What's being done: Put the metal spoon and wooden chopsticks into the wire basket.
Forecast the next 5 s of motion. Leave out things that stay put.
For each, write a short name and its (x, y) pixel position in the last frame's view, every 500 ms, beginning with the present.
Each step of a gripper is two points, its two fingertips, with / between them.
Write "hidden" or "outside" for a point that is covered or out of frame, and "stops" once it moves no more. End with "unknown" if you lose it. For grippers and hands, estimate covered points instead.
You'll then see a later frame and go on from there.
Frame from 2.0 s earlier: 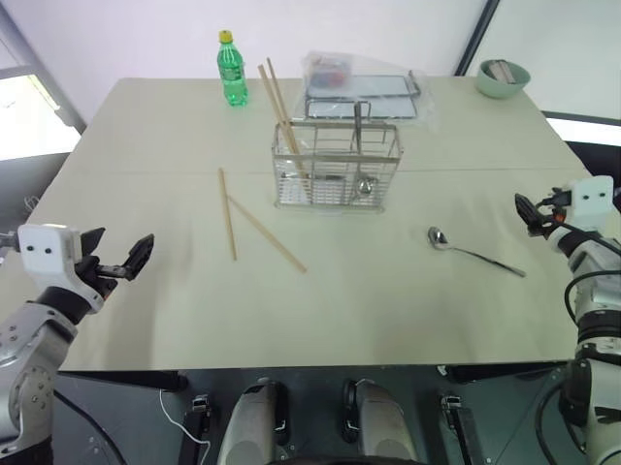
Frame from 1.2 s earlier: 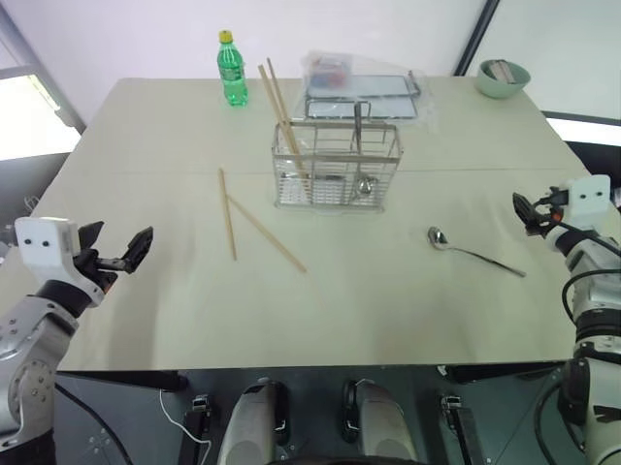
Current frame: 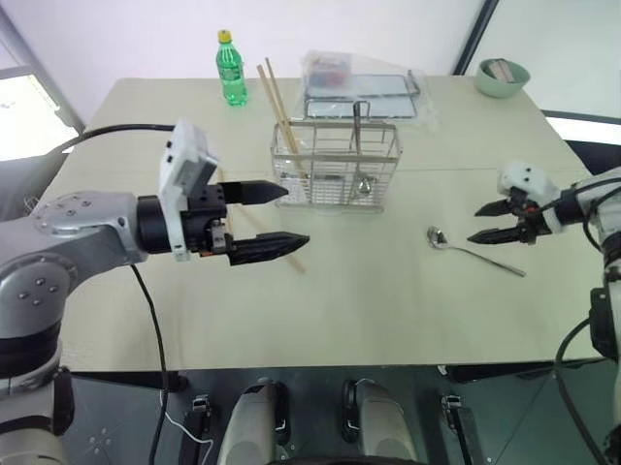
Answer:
long metal spoon: (473, 253) (473, 253) (473, 254) (483, 133) (425, 101) (360, 140) (356, 158) (358, 159) (365, 161) stops
left gripper: (289, 192)/(310, 238) (285, 193)/(306, 241) (282, 183)/(303, 232) (273, 166)/(297, 212) (269, 147)/(295, 192) (261, 136)/(291, 179) (237, 132)/(269, 167) (166, 135)/(202, 140) (194, 161)/(226, 165) (213, 182)/(240, 184) (221, 188)/(228, 189)
right gripper: (467, 239)/(474, 215) (449, 259)/(455, 236) (451, 251)/(454, 243) (471, 124)/(475, 119) (417, 79)/(426, 72) (351, 103)/(367, 93) (394, 72)/(422, 57) (426, 157)/(430, 118) (405, 211)/(408, 171) (413, 208)/(419, 171) (412, 205)/(420, 170)

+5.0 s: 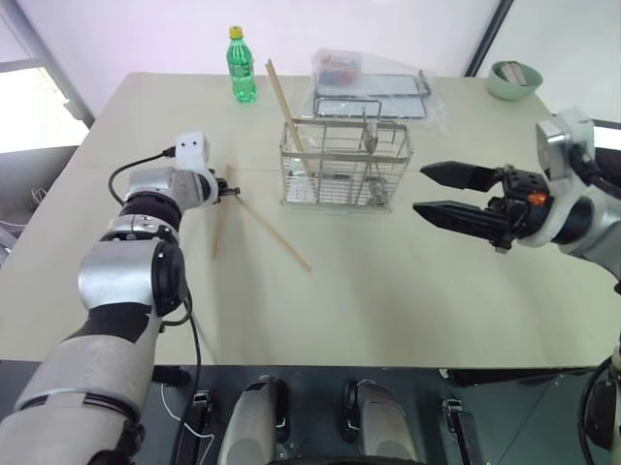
wooden chopstick: (221, 211) (192, 188) (212, 22) (300, 66) (305, 99) (314, 112) (318, 111) (320, 113) (323, 114) (320, 112) (327, 111)
wooden chopstick: (273, 232) (273, 232) (276, 232) (276, 232) (276, 232) (274, 232) (276, 232) (277, 231) (269, 224) (244, 206) (240, 16)
left gripper: (221, 188)/(228, 189) (187, 161)/(194, 162) outside (297, 0)/(304, 0) (298, 42)/(318, 42) (244, 9)/(299, 7) (225, 149)/(263, 137) (246, 202)/(269, 192) (243, 197)/(252, 195) (222, 175)/(229, 173) outside
right gripper: (412, 205)/(420, 170) (416, 201)/(424, 165) (431, 201)/(446, 171) (449, 191)/(467, 166) (457, 186)/(476, 164) (459, 177)/(477, 158) (440, 183)/(458, 162) (437, 186)/(455, 164) (438, 187)/(457, 165) (437, 182)/(455, 162) (439, 178)/(456, 157)

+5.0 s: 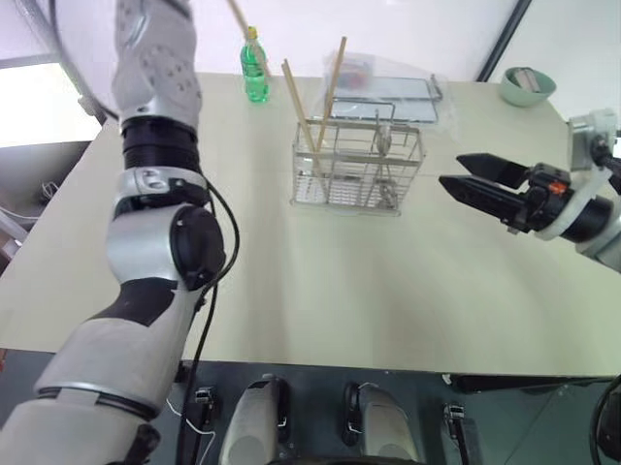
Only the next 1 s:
wooden chopstick: (240, 16) (295, 60) (306, 101)
left gripper: outside (286, 0)/(293, 0) (298, 12)/(321, 13)
right gripper: (439, 178)/(456, 157) (455, 181)/(475, 162) (453, 180)/(474, 162)

